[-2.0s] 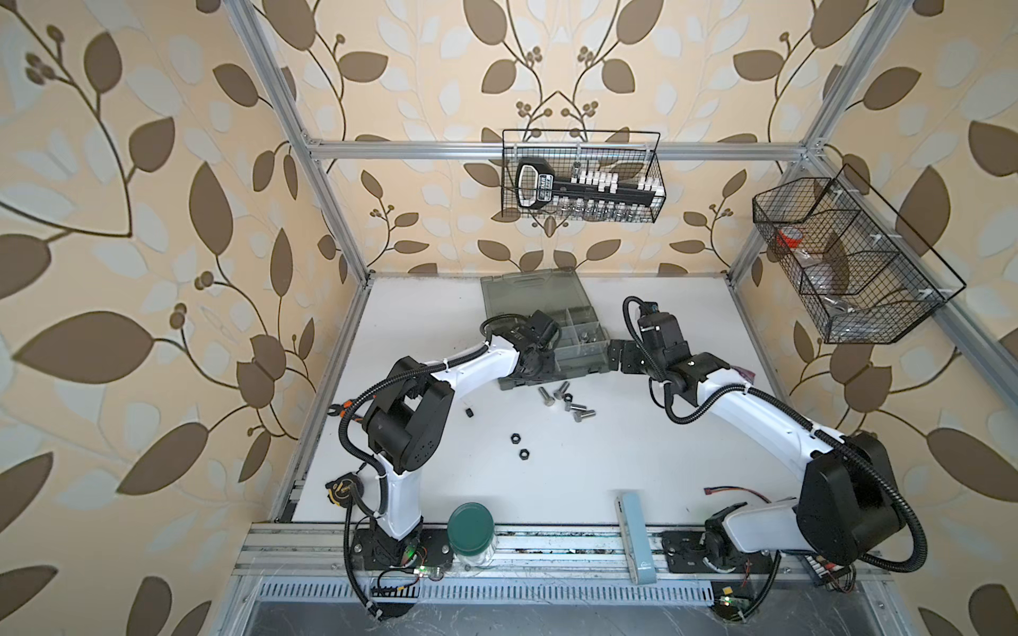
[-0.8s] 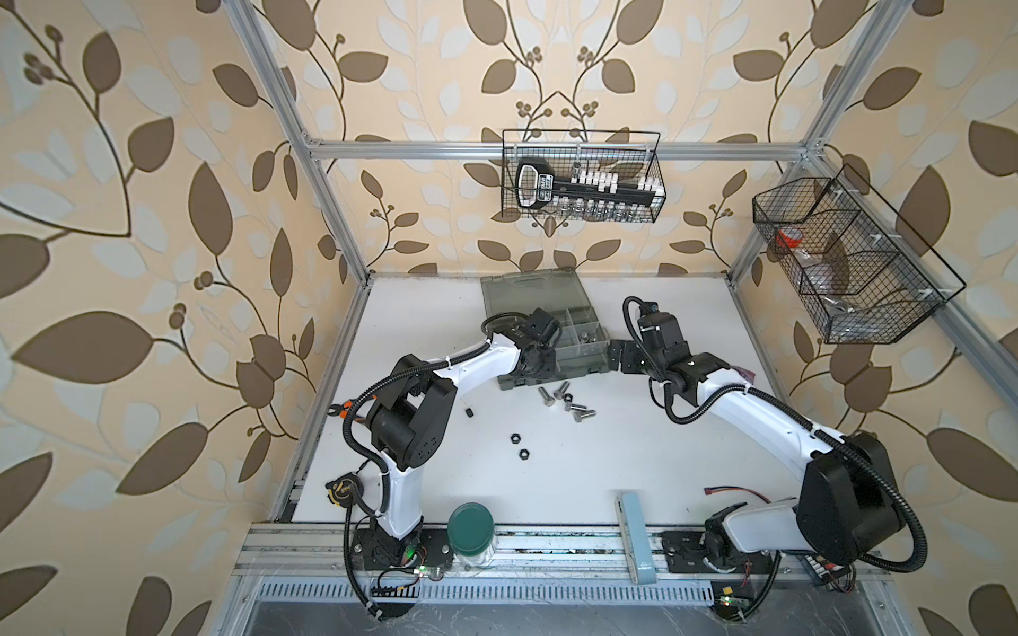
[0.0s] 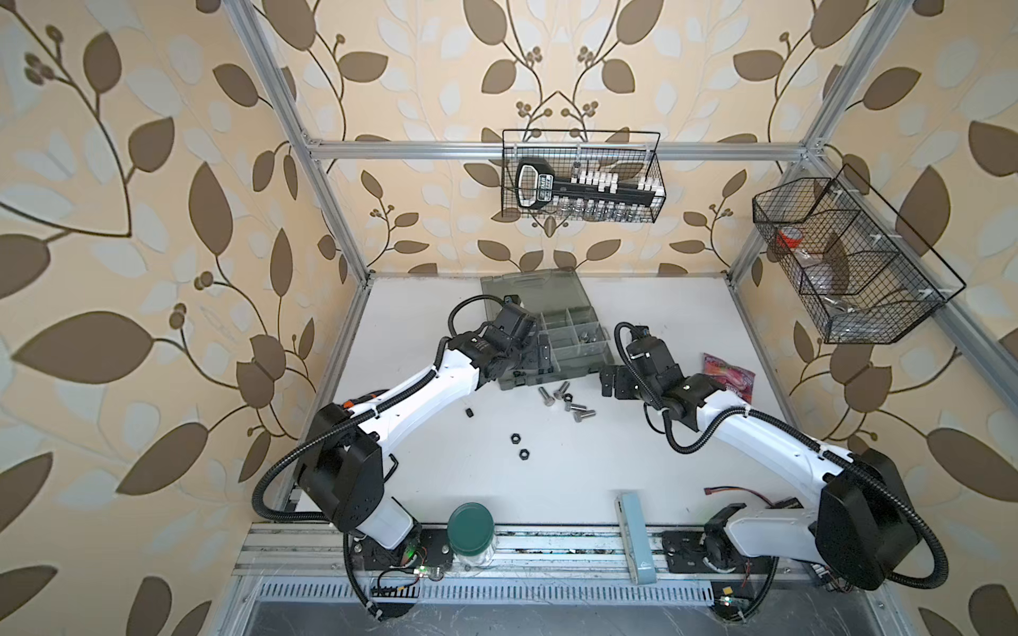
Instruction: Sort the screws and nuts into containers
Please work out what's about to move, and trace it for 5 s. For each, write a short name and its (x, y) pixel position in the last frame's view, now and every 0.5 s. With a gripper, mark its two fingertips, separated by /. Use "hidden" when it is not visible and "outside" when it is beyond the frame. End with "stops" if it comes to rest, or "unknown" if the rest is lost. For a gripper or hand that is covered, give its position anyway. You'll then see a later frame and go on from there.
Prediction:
robot's left gripper: (506, 350)/(546, 349) (480, 360)/(521, 355) (476, 364)/(517, 357) (474, 366)/(515, 359) (473, 366)/(513, 358) (471, 365)/(511, 357) (467, 364)/(507, 356) (462, 366)/(503, 357) stops
robot's right gripper: (601, 376)/(640, 376) (586, 407)/(614, 402) (567, 412)/(593, 402) (564, 421)/(588, 411) (571, 429)/(585, 422) (574, 424)/(578, 422) (571, 402)/(576, 400) (586, 346)/(591, 345) (585, 354)/(590, 353) stops

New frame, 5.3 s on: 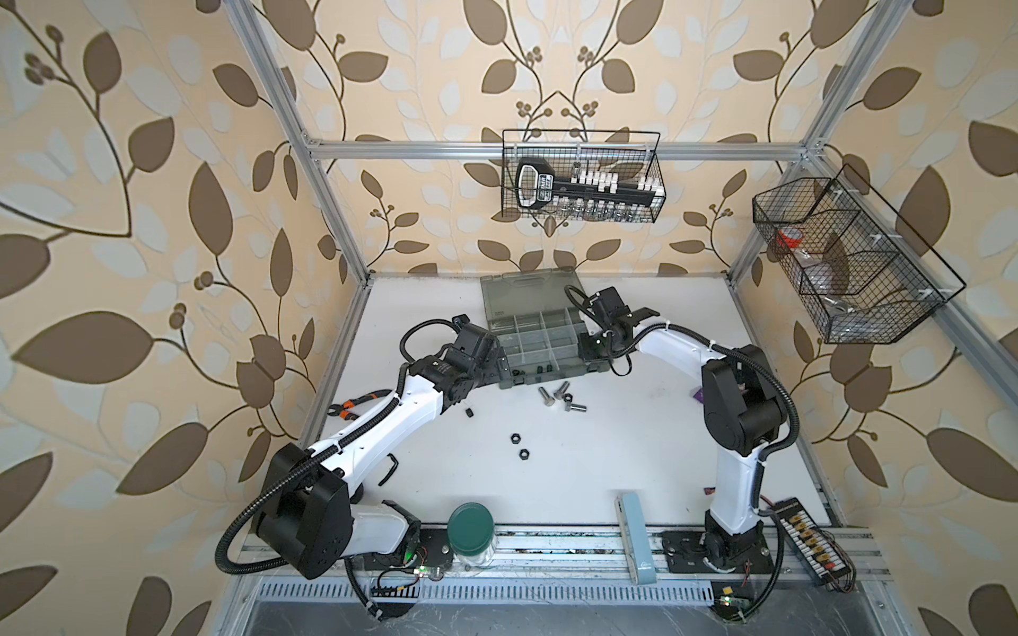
robot's right gripper: (580, 355)/(585, 354) (573, 352)/(587, 351) (570, 384)/(586, 379) (566, 403)/(583, 397) (565, 411)/(581, 404) (566, 419)/(576, 414) (571, 416)/(575, 414) (572, 357)/(576, 356) (566, 359)/(571, 358) (563, 362)/(575, 358) (573, 355)/(587, 352)

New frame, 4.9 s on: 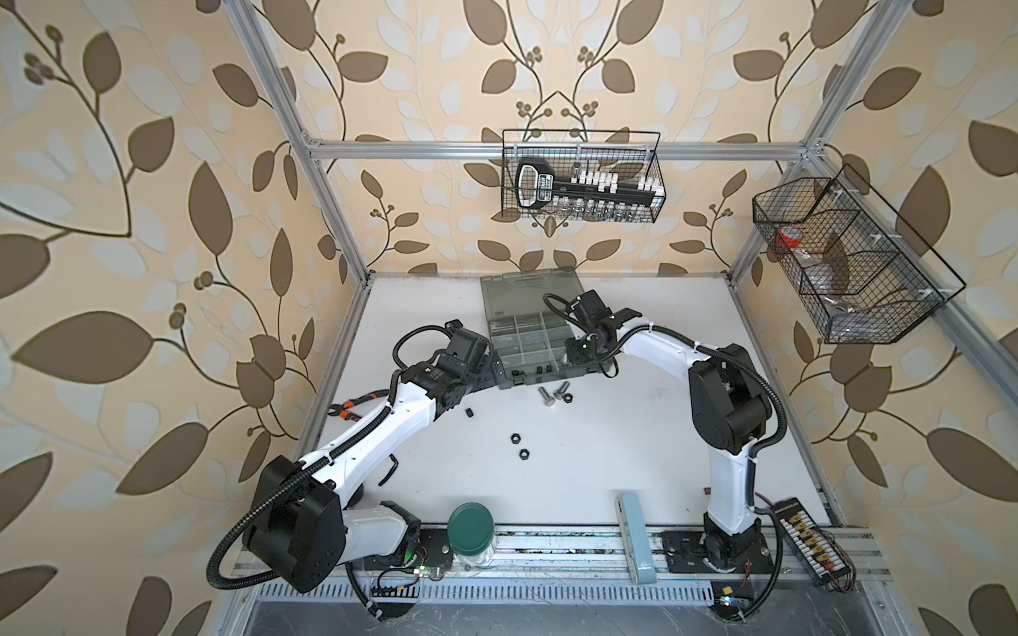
robot's right gripper: (570, 358)/(583, 354) (578, 350)/(592, 346) (559, 392)/(572, 387) (542, 401)/(553, 395) (539, 398)/(550, 391) (540, 401)/(550, 394) (535, 397)/(544, 392) (531, 395)/(540, 389) (535, 397)/(543, 392) (539, 398)/(543, 395) (551, 372)/(555, 370)

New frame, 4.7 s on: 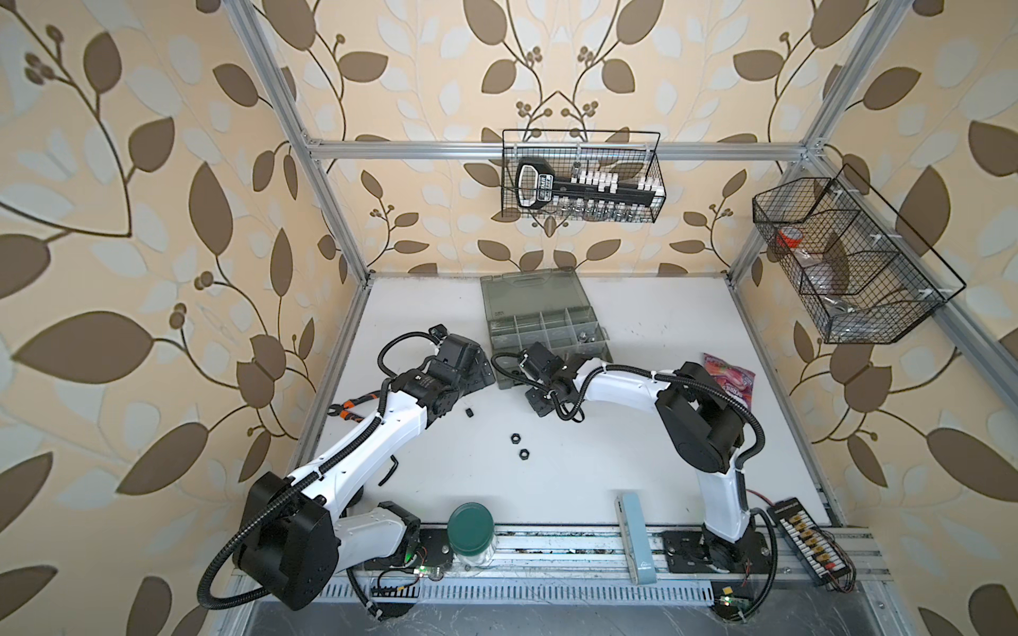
robot's right gripper: (540, 400)/(544, 398) (571, 349)/(575, 347) (575, 351)/(579, 350) (568, 350)/(578, 347) (565, 354)/(577, 350) (549, 397)/(568, 391) (550, 398)/(572, 393) (549, 393)/(571, 390) (560, 390)/(574, 389) (554, 393)/(566, 390) (549, 400)/(556, 397)

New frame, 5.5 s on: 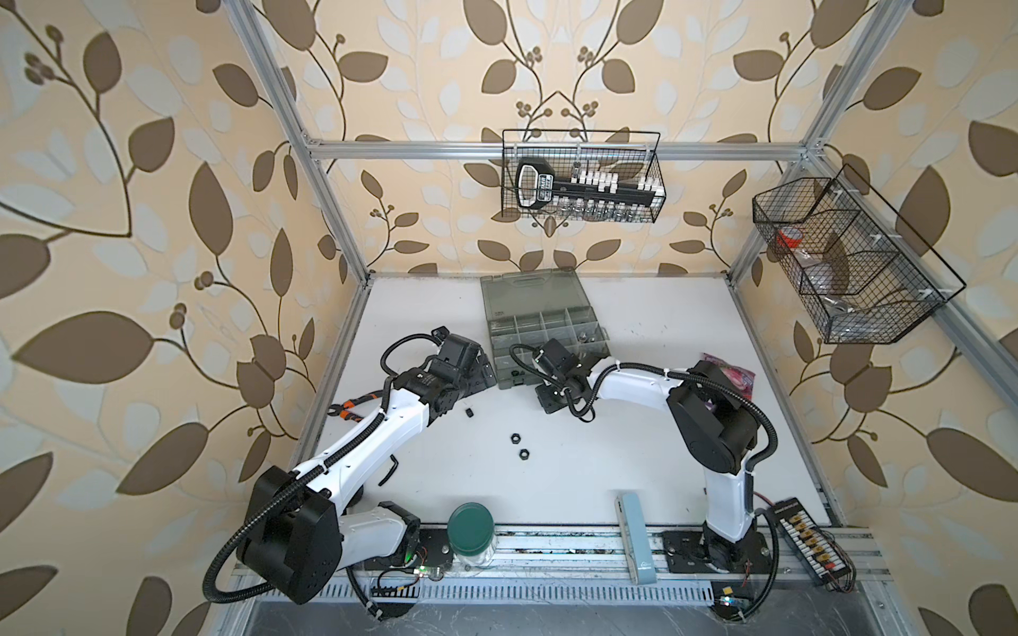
robot's left gripper: (448, 384)/(487, 370) (448, 384)/(487, 370) (448, 386)/(486, 371) (446, 387)/(485, 371) (446, 387)/(485, 372) (446, 388)/(484, 373) (447, 405)/(486, 391) (456, 419)/(484, 410) (463, 420)/(482, 414) (468, 413)/(476, 411) (471, 405)/(475, 403)
robot's right gripper: (547, 401)/(551, 399) (546, 398)/(551, 396) (583, 339)/(588, 339) (593, 345)/(598, 345) (592, 351)/(596, 351) (590, 352)/(600, 350) (587, 334)/(611, 332) (587, 345)/(624, 341) (587, 344)/(624, 340) (587, 345)/(623, 341) (587, 359)/(624, 354)

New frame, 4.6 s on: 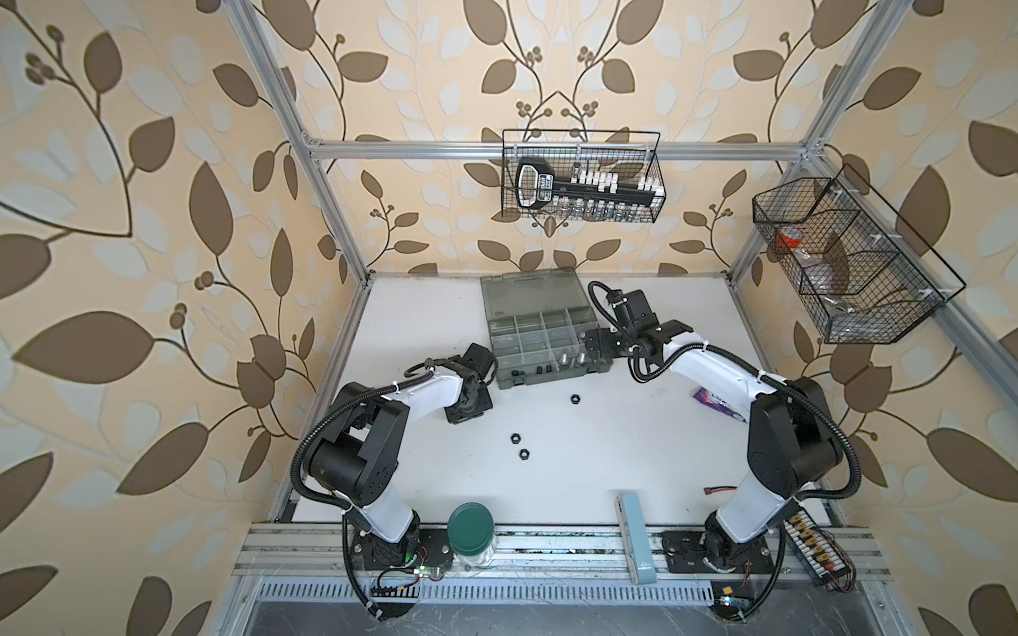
robot's left gripper: (470, 413)/(474, 411) (474, 391)/(478, 390) (497, 345)/(501, 344) (508, 345)/(512, 344) (506, 349)/(518, 345) (481, 354)/(515, 343) (448, 382)/(487, 369) (442, 387)/(481, 374) stops
robot's right gripper: (587, 345)/(623, 341) (585, 364)/(623, 359) (576, 389)/(613, 383) (576, 390)/(613, 385) (577, 394)/(608, 389) (573, 403)/(596, 398) (568, 401)/(586, 397) (569, 400)/(582, 397) (572, 401)/(578, 399) (569, 403)/(575, 400) (534, 355)/(540, 352)

